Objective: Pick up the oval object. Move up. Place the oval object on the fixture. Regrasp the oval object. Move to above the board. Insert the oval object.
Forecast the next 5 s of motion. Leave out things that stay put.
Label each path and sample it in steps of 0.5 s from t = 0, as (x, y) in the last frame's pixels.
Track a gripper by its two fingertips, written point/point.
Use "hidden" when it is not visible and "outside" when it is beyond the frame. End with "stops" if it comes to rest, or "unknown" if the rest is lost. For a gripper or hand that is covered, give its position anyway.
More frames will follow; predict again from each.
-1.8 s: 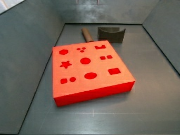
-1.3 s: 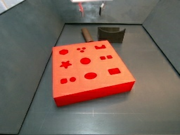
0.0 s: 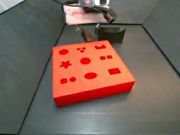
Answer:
brown oval peg: (87, 36) (87, 36) (87, 36) (84, 36) (84, 36) (85, 34) (85, 27) (85, 16) (86, 7) (91, 2) (101, 3)
gripper: (95, 35)/(80, 37) (91, 37)/(76, 38) (91, 35)/(76, 37) (87, 36)/(81, 37) (88, 35)/(82, 36) (89, 34)/(82, 35) (89, 26)/(82, 26) (89, 16)/(82, 17) (89, 3)/(81, 4) (96, 2)/(87, 3) (105, 3)/(96, 4)

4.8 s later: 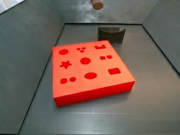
brown oval peg: (96, 3) (107, 3) (112, 1) (115, 0) (114, 2) (114, 15) (112, 30) stops
gripper: (101, 3)/(92, 4) (110, 3)/(100, 4) (116, 3)/(107, 4) (119, 3)/(110, 4) (119, 5)/(110, 6) (117, 20)/(109, 20) (116, 32)/(109, 32) (121, 32)/(104, 32) (124, 21)/(106, 20) (123, 11)/(105, 11) (114, 11)/(95, 11)

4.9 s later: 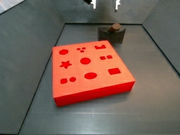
gripper: (116, 11)/(97, 11) (106, 11)/(87, 11) (97, 28)/(80, 25) (96, 32)/(81, 25) (94, 33)/(83, 22) (93, 33)/(86, 19) (90, 33)/(89, 15) (88, 33)/(90, 14) (88, 33)/(89, 14) (93, 32)/(93, 14) (101, 32)/(101, 14)

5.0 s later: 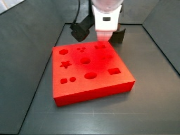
brown oval peg: (112, 30) hidden hidden (117, 18) (121, 7) (125, 0) hidden hidden (80, 0) (77, 0) (81, 0)
gripper: (101, 32)/(101, 14) (107, 33)/(108, 14) (112, 33)/(113, 14) (117, 20)/(117, 12) (123, 6)/outside outside outside outside outside outside outside

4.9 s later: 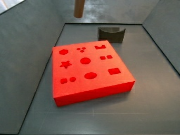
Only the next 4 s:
brown oval peg: (80, 0) (84, 0) (83, 6) (83, 12) (83, 21) (85, 38) (89, 49) (91, 54) (90, 57)
gripper: outside outside outside outside (89, 3)/outside (88, 30)/(79, 23) (95, 47)/(87, 39) (94, 47)/(88, 38) (91, 52)/(87, 42)

